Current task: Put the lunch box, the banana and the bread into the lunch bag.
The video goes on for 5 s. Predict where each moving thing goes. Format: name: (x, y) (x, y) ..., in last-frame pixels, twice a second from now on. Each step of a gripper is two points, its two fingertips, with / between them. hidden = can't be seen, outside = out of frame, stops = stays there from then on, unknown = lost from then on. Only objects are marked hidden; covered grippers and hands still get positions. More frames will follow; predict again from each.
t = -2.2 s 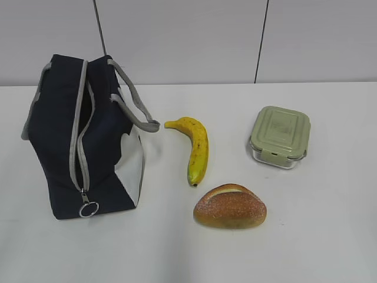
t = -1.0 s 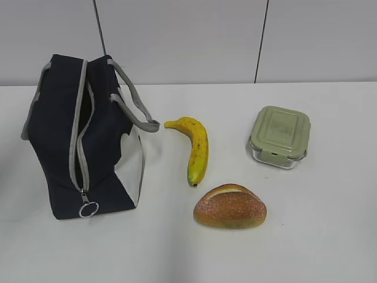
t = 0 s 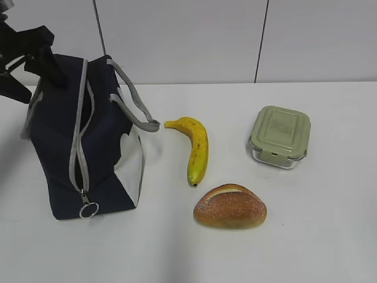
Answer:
robot's left gripper: (36, 96)/(63, 85) (52, 90)/(53, 90) (59, 88)/(59, 88) stops
robot's right gripper: outside outside outside outside outside outside outside (319, 122)/(352, 132) (308, 119)/(332, 132) (302, 135)/(320, 149) (294, 129)/(309, 143)

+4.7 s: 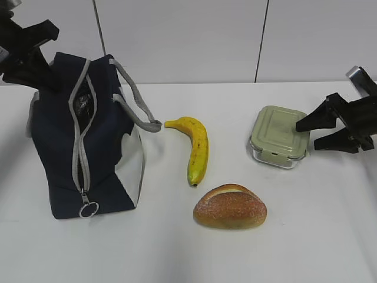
navy lunch bag: (88, 136) (88, 136) (88, 136) (88, 136) (88, 135) (91, 132) (96, 128) (101, 125) (104, 124) (105, 125) (107, 125)
green-lidded lunch box: (280, 137) (280, 137) (279, 137) (277, 137) (278, 128) (264, 103) (226, 59) (177, 38) (146, 67) (131, 95) (120, 119)
robot's left gripper: (59, 88)/(59, 88) (59, 88)/(59, 88) (59, 88)/(59, 88) (59, 87)/(59, 87) (60, 86)/(60, 86) (64, 80)/(64, 80) (72, 73)/(72, 73) (77, 69)/(77, 69) stops
robot's right gripper: (297, 133)/(313, 147) (291, 132)/(305, 147) (289, 135)/(299, 147) (287, 136)/(296, 147) (289, 124)/(297, 135) (275, 103)/(283, 116) (237, 49)/(248, 63) (192, 25)/(205, 43) (148, 47)/(164, 63) (150, 78)/(168, 84) (117, 107)/(139, 109)

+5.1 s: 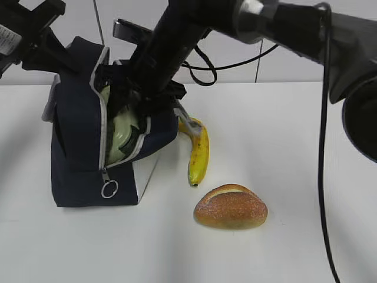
green-lidded lunch box: (118, 125) (113, 140) (113, 145) (111, 146) (111, 147) (111, 147) (110, 147) (110, 147) (110, 147) (110, 147) (112, 146)
yellow banana: (196, 147) (196, 147) (196, 147) (196, 147) (196, 147) (196, 147) (196, 147) (196, 148) (203, 145) (230, 83) (189, 52)
robot's right gripper: (111, 114)/(133, 116) (97, 117)/(131, 119) (125, 68)/(157, 65) (164, 56)/(196, 48) (202, 114)/(233, 105) (197, 130)/(227, 130) (189, 140)/(217, 141) (186, 149)/(208, 150) (198, 150)/(213, 149) (231, 88)/(247, 86) (186, 53)/(204, 56)

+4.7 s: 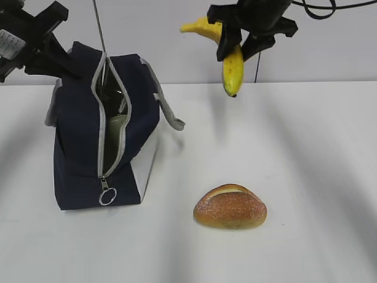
yellow banana: (224, 50) (161, 53) (157, 87) (146, 96) (133, 104) (123, 113) (113, 123) stops
robot's right gripper: (220, 59)/(237, 60) (155, 61)/(174, 64) (153, 93)/(171, 93) (150, 102)/(168, 101) (129, 106)/(148, 107) (103, 113)/(133, 116) (121, 60)/(154, 57) (148, 50)/(181, 42) (236, 148)/(263, 126) (259, 209)/(275, 178) (242, 191)/(250, 153)

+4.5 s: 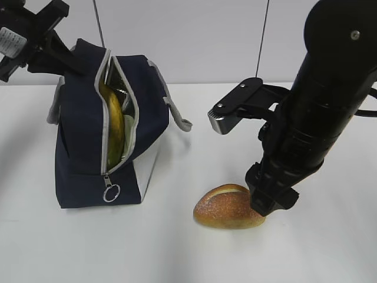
brown bread roll: (230, 206) (230, 206) (230, 206) (223, 195) (188, 139) (153, 84) (140, 87) (133, 105) (129, 120) stops
robot's right gripper: (259, 209)/(275, 178) (242, 193)/(249, 154) (229, 222)/(234, 184) (229, 217)/(232, 194) (241, 191)/(245, 171) (167, 94)/(181, 81) (116, 87)/(135, 82) (112, 121)/(141, 110) (122, 103)/(150, 87) (158, 76)/(186, 68) (148, 93)/(171, 90)

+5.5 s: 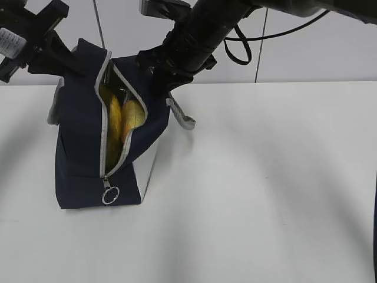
navy lunch bag: (108, 126) (136, 118) (163, 110) (179, 105) (178, 112) (179, 115) (182, 116) (185, 117) stops
yellow banana: (111, 126) hidden hidden (173, 109) hidden hidden hidden hidden hidden hidden hidden
brown bread roll: (131, 121) (150, 120) (169, 120) (183, 118) (184, 116) (186, 118) (188, 119) (190, 120) stops
robot's left gripper: (85, 73)/(85, 73) (117, 59)/(117, 59) (137, 49)/(137, 49) (145, 51)/(145, 51) (150, 66)/(150, 66) (147, 69)/(147, 69) (146, 79)/(149, 76) (126, 45)/(143, 27) (84, 55)/(105, 42) (101, 59)/(122, 47) (104, 78)/(125, 68)
robot's right gripper: (154, 93)/(154, 93) (188, 57)/(189, 57) (209, 65)/(209, 64) (205, 58)/(206, 58) (201, 75)/(201, 75) (203, 78)/(203, 78) (198, 84)/(212, 79) (206, 45)/(235, 34) (223, 86)/(250, 68) (223, 102)/(252, 79) (227, 137)/(257, 115)

